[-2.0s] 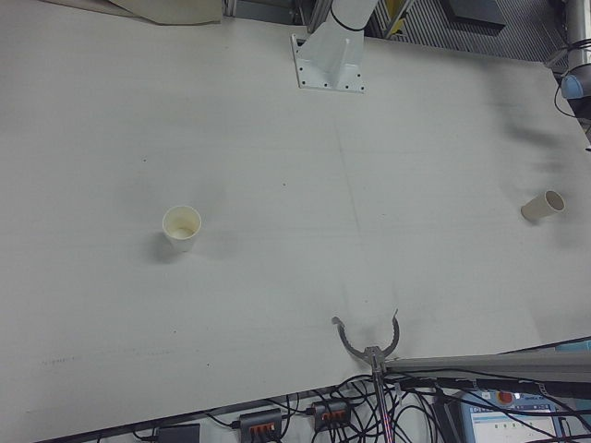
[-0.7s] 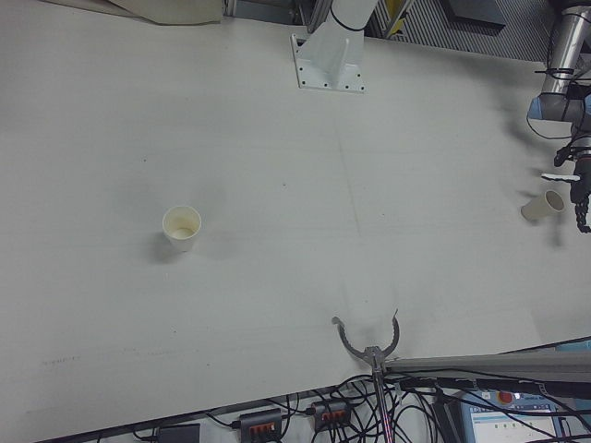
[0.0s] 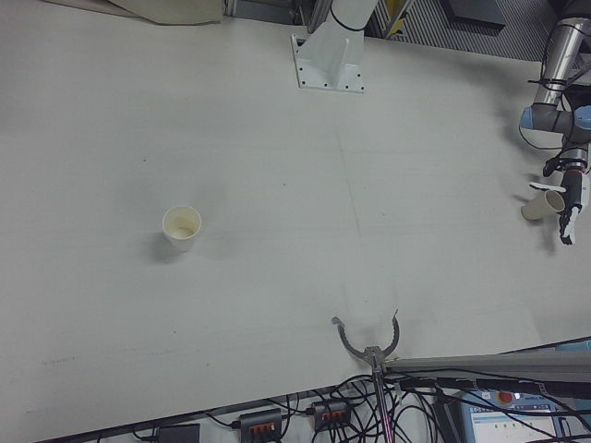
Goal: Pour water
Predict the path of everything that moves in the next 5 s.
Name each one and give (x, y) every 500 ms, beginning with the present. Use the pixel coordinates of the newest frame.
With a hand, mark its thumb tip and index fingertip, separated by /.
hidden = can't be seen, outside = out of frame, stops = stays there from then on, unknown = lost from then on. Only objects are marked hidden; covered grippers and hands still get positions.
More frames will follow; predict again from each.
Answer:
left robot hand: outside outside outside outside outside outside outside (185, 170)/(164, 271) (192, 180)/(156, 268) (201, 194)/(145, 264) (195, 196)/(140, 262)
right robot hand: (530, 185)/(564, 237) (532, 189)/(557, 229) (535, 193)/(549, 221) (537, 196)/(543, 215) (537, 194)/(543, 212) stops

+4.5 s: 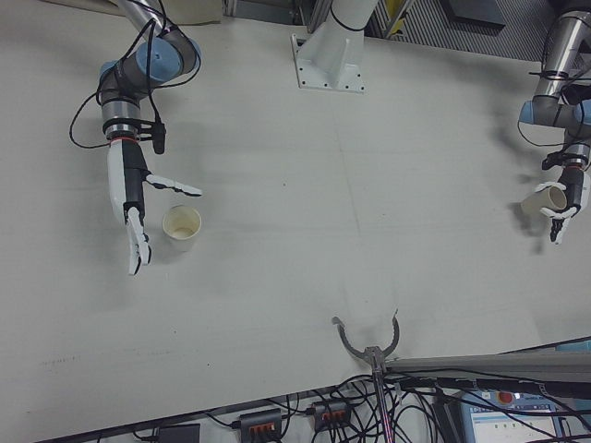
left robot hand: (201, 194)/(145, 264) (195, 196)/(140, 262) (192, 198)/(139, 262) (196, 200)/(145, 263) (199, 203)/(150, 265) (201, 207)/(155, 267) (204, 211)/(160, 270) (208, 215)/(167, 271) (210, 215)/(174, 265) (212, 213)/(181, 257) (214, 210)/(187, 248)

